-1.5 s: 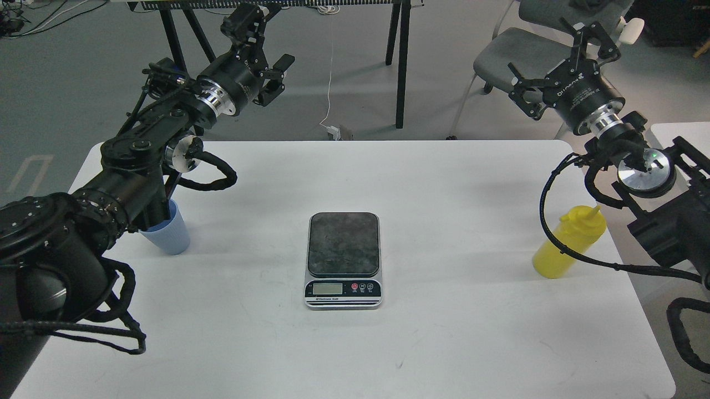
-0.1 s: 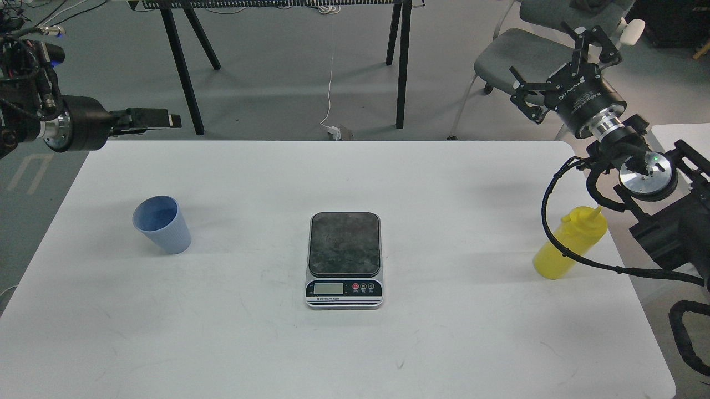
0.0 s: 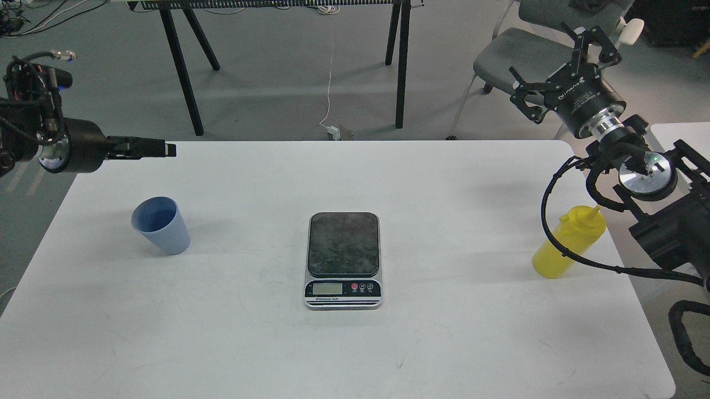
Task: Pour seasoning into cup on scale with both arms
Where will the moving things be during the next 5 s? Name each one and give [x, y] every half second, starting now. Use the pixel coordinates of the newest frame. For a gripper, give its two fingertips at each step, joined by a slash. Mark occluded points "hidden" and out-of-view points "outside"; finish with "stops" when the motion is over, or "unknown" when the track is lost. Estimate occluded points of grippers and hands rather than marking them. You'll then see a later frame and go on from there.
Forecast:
blue plastic cup: [163, 225] [163, 225] [163, 225] [161, 227] [170, 208] [283, 179] [333, 197] [336, 219] [341, 226] stops
robot's left gripper: [176, 144]/[139, 145] [170, 205]/[133, 201] [169, 215]/[135, 211] [151, 225]/[149, 225] [156, 211]/[154, 210] [274, 171]/[272, 170] [347, 197]/[345, 195] [332, 221]/[329, 217] [353, 221]/[331, 201] outside outside/[201, 39]
robot's right gripper: [564, 24]/[517, 64] [564, 23]/[517, 64] [563, 24]/[516, 65] [563, 24]/[516, 65] [562, 25]/[515, 66] [565, 27]/[518, 67] [578, 30]/[530, 69] [577, 30]/[529, 69] [578, 34]/[530, 73] [621, 36]/[565, 69] outside/[671, 163]

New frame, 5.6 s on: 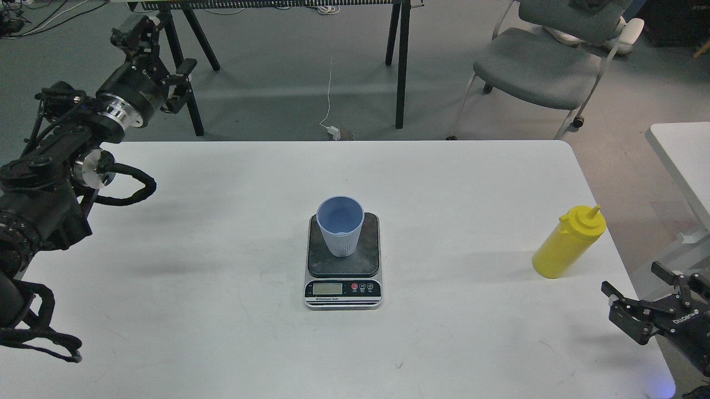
yellow squeeze bottle: [569, 242] [569, 242] [560, 236] [583, 202] [449, 70] [332, 85] [320, 109] [318, 126] [323, 133] [330, 121] [403, 76]
robot's left gripper: [170, 17]/[193, 60] [166, 15]/[189, 57] [140, 3]/[166, 47] outside/[164, 39] outside/[188, 15] outside/[195, 16] outside/[203, 19] stops
robot's right gripper: [653, 264]/[606, 281] [611, 231]/[567, 247] [571, 224]/[545, 232] [593, 176]/[573, 185] [406, 9]/[410, 28] [316, 107]/[331, 100] [312, 125]/[325, 114] [314, 143]/[327, 131] [315, 151]/[327, 139] [323, 138]/[335, 127] [368, 76]/[378, 84]

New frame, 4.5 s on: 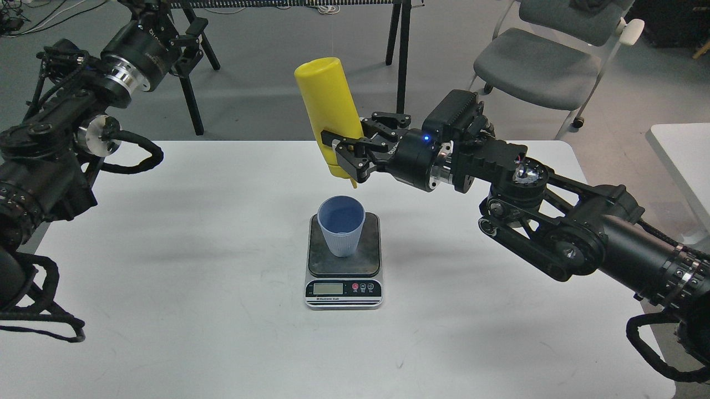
yellow squeeze bottle: [331, 119] [409, 73] [502, 43] [599, 73] [593, 138] [570, 198] [558, 219] [551, 228] [543, 225] [547, 231] [548, 234]
robot's left gripper: outside/[204, 19] outside/[204, 20] outside/[205, 22] outside/[205, 27] outside/[205, 32] outside/[209, 37] stops
robot's right gripper: [324, 135]/[337, 124] [375, 73]/[383, 83] outside/[510, 20] [614, 56]/[592, 70] [608, 126]/[585, 131] [581, 191]/[560, 193] [572, 213]/[551, 213] [580, 223]/[533, 222] [568, 213]/[520, 215] [581, 241]/[532, 249] [649, 237]/[598, 261]

